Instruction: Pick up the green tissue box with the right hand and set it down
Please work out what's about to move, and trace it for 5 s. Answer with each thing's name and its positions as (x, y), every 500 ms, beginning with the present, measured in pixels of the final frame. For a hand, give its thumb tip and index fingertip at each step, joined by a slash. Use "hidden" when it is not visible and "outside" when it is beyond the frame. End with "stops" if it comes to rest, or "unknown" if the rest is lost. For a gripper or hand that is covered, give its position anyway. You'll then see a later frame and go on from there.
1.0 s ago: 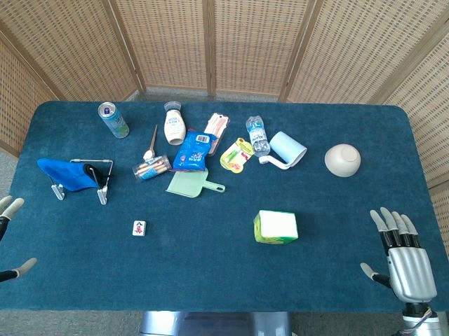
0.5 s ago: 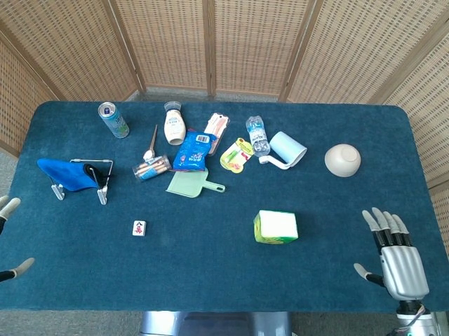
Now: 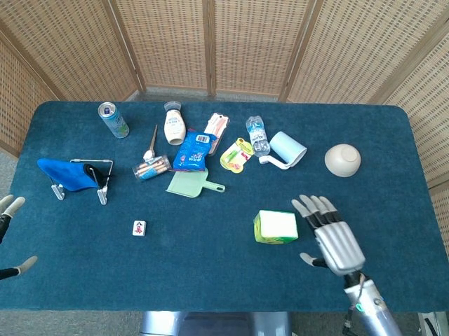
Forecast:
green tissue box: (276, 227) (276, 227) (276, 227) (273, 228) (250, 229) (238, 223) (247, 221) (257, 222) (262, 218) (263, 218) (257, 217)
right robot hand: (301, 255)/(293, 201) (272, 254)/(256, 204) (265, 246)/(249, 207) (261, 243)/(251, 217) (245, 241)/(241, 226) (242, 236)/(236, 215) (261, 235)/(243, 198) (272, 248)/(247, 207) (260, 241)/(231, 202) (252, 236)/(226, 202) (249, 229)/(232, 206)

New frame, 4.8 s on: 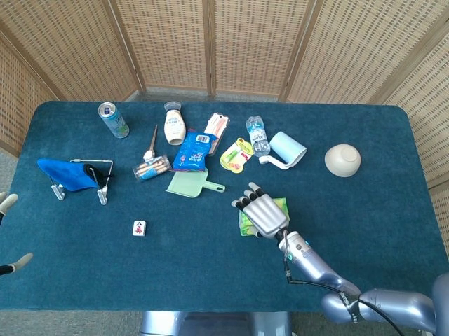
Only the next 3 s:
green tissue box: (263, 217) (245, 216) (247, 210) (256, 211) (268, 216) (273, 220) (273, 221)
left robot hand: (32, 254)/(17, 195) (34, 255)/(21, 197) (35, 256)/(23, 197) stops
right robot hand: (252, 230)/(233, 204) (242, 228)/(229, 209) (246, 220)/(238, 199) (256, 219)/(251, 194) (269, 226)/(269, 189) (278, 234)/(279, 189) (281, 239)/(281, 191)

